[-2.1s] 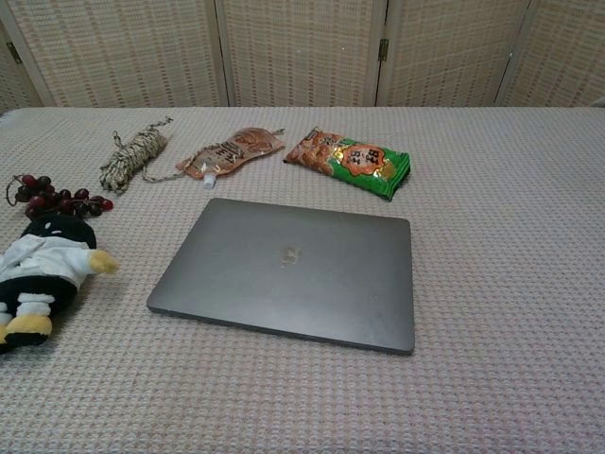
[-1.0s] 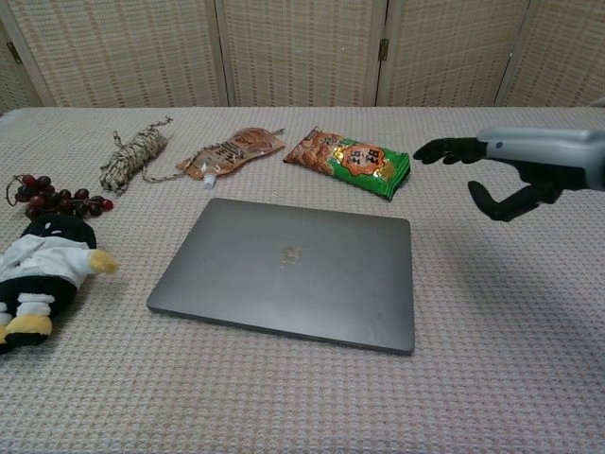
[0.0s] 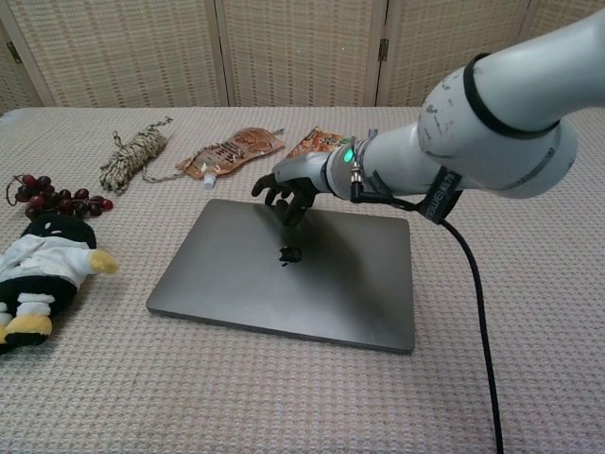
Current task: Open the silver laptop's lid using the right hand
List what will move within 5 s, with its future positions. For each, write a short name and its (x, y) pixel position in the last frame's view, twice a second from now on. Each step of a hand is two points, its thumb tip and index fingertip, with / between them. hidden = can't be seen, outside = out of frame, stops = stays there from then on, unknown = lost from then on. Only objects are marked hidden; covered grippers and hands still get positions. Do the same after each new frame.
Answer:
silver laptop: (291, 271) (291, 289) (295, 308) (296, 309) (296, 309) (296, 309) (295, 308) (293, 302) (291, 297) (288, 285) (283, 266)
right robot hand: (280, 203)/(253, 194) (266, 223)/(234, 213) (279, 238)/(234, 214) (306, 278)/(245, 229) (330, 349)/(251, 279) (330, 381)/(244, 310) (319, 387)/(234, 319) (315, 378)/(232, 310) (310, 374)/(228, 308) (302, 352)/(227, 298) (288, 317)/(218, 272)

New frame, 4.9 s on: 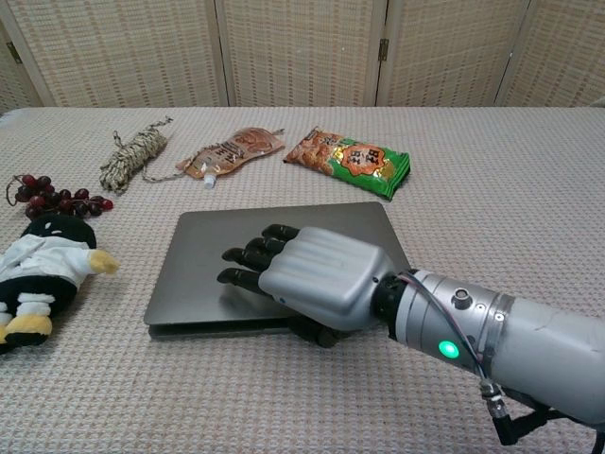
silver laptop: (284, 269) (279, 246) (274, 237) (273, 233) (272, 231) (274, 231) (276, 227) (275, 225) (273, 212) (269, 187) (268, 171)
green and orange snack bag: (350, 163) (350, 163) (350, 161) (351, 160) (351, 159) (351, 158) (350, 156) (349, 154) stops
right robot hand: (290, 323)/(219, 278) (275, 278)/(208, 235) (263, 247)/(197, 205) (261, 238)/(197, 194) (259, 234)/(196, 190) (261, 237)/(198, 193) (272, 237)/(211, 195) (286, 218)/(228, 175) (302, 168)/(249, 123) (313, 116)/(263, 69) (325, 79)/(278, 31)
left robot hand: outside outside (11, 290)/(45, 229) (67, 298)/(134, 243) (118, 312)/(176, 255) (132, 307)/(185, 259) (130, 309)/(182, 264) (127, 309)/(181, 266) stops

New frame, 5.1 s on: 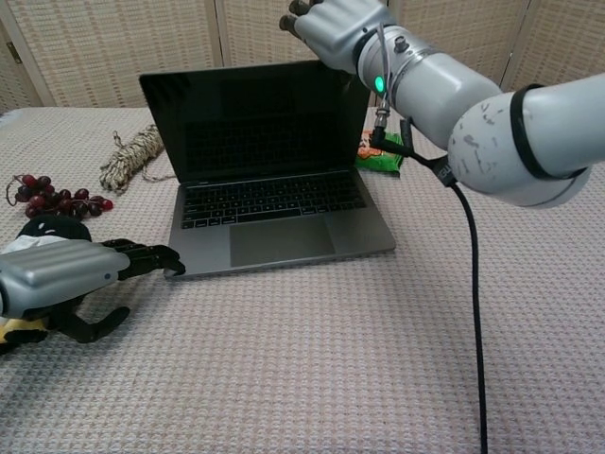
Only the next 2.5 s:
right robot hand: (327, 73)/(281, 25) (337, 59)/(301, 12) (337, 50)/(302, 5) (341, 48)/(306, 0) (393, 52)/(361, 0) (504, 51)/(482, 0)
left robot hand: (127, 310)/(183, 270) (127, 310)/(183, 270) (125, 311)/(182, 271) (123, 306)/(181, 264) (100, 280)/(161, 228) (43, 234)/(111, 168)

